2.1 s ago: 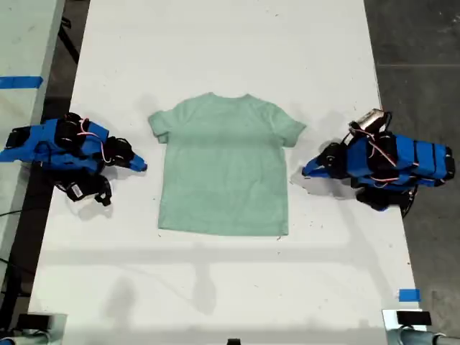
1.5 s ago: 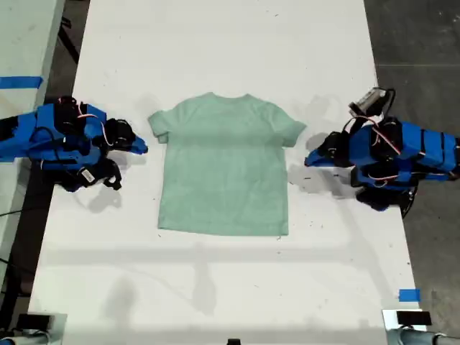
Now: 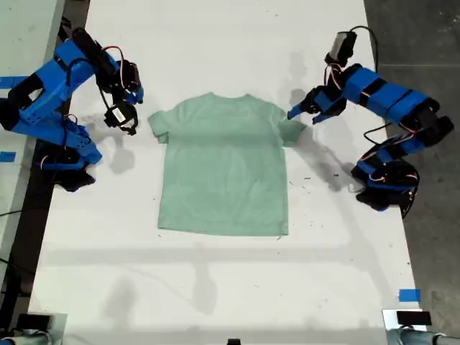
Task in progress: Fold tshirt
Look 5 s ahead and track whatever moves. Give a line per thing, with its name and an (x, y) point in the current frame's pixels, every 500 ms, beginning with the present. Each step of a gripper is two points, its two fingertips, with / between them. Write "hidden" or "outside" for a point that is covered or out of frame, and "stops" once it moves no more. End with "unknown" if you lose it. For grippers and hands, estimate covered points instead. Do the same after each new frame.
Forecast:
mint green t-shirt: (225, 165) (233, 165) (235, 165) (233, 166) (230, 166) (229, 167) (226, 164) (219, 159) (216, 157) (218, 158) (220, 160)
left gripper: (142, 101)/(137, 103) (143, 104)/(138, 106) (144, 106)/(140, 108) (146, 107)/(141, 109) (148, 109)/(141, 111) (175, 109)/(153, 110) (185, 110)/(167, 111) (175, 105)/(172, 107) (176, 100)/(170, 100) (184, 114)/(170, 112) (191, 129)/(169, 124)
right gripper: (289, 116)/(313, 122) (300, 127)/(310, 129) (292, 122)/(295, 124) (274, 115)/(282, 117) (258, 114)/(275, 116) (267, 119)/(283, 120) (277, 125)/(291, 126) (282, 129)/(293, 129) (285, 132)/(296, 133) (283, 140)/(298, 141) (281, 148)/(300, 148)

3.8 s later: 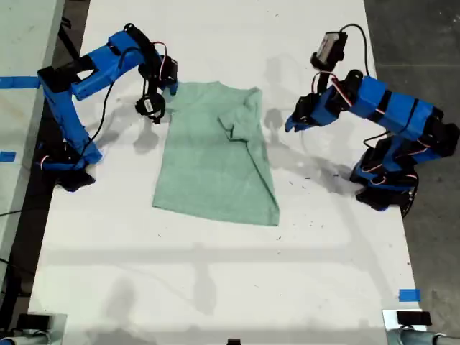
mint green t-shirt: (215, 156) (217, 158) (219, 159) (221, 160) (221, 160) (221, 160) (228, 162) (228, 164) (225, 163) (222, 163) (221, 162)
left gripper: (173, 94)/(170, 96) (181, 109)/(170, 107) (188, 123)/(169, 119) (189, 140)/(165, 135) (181, 160)/(156, 155) (179, 162)/(155, 157) (178, 162)/(155, 157) (180, 161)/(157, 156) (179, 167)/(155, 162) (177, 173)/(153, 168) (178, 184)/(153, 180)
right gripper: (286, 129)/(295, 130) (284, 137)/(297, 138) (282, 145)/(299, 145) (275, 162)/(296, 161) (262, 193)/(285, 190) (265, 199)/(285, 198) (282, 201)/(287, 201) (264, 192)/(268, 193) (256, 190)/(269, 189) (248, 188)/(270, 186) (242, 187)/(269, 184)

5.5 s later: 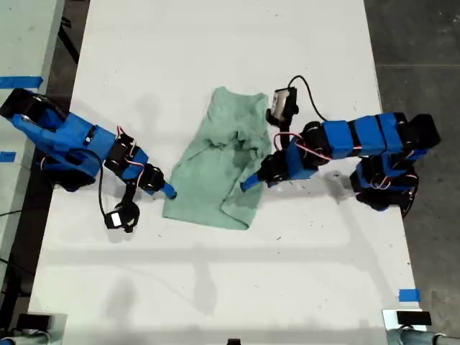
mint green t-shirt: (221, 162) (221, 162) (222, 162) (214, 163) stops
left gripper: (175, 196)/(155, 193) (175, 196)/(162, 195) (178, 198)/(172, 198) (163, 190)/(160, 189) (176, 193)/(173, 192) (197, 197)/(183, 193) (168, 181)/(146, 175) (144, 169)/(123, 165) (139, 165)/(119, 163) (179, 199)/(162, 191) (185, 212)/(168, 203)
right gripper: (241, 188)/(269, 186) (242, 189)/(270, 187) (244, 190)/(271, 188) (247, 191)/(273, 189) (248, 190)/(275, 189) (252, 191)/(278, 190) (271, 187)/(296, 188) (286, 184)/(309, 187) (290, 187)/(313, 189) (223, 208)/(248, 202) (208, 216)/(231, 210)

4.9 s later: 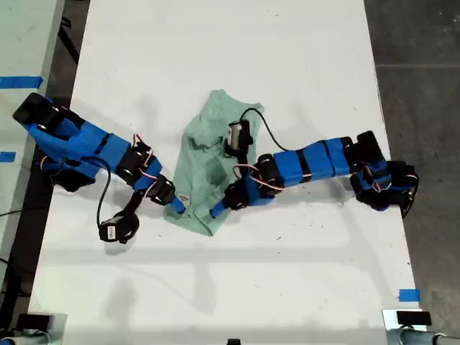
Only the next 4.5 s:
mint green t-shirt: (214, 162) (215, 163) (217, 165) (221, 174) (228, 187) (233, 171) (237, 155) (240, 146) stops
left gripper: (183, 211)/(167, 203) (193, 213)/(171, 205) (194, 214)/(183, 211) (198, 221)/(194, 221) (207, 224)/(203, 224) (215, 184)/(206, 182) (222, 145)/(209, 140) (205, 118)/(193, 114) (163, 129)/(158, 130) (147, 152)/(144, 155)
right gripper: (211, 214)/(234, 208) (197, 224)/(219, 218) (213, 223)/(224, 220) (229, 228)/(232, 227) (241, 232)/(246, 232) (247, 196)/(258, 194) (253, 160)/(271, 157) (271, 138)/(291, 137) (296, 153)/(308, 155) (300, 173)/(304, 177)

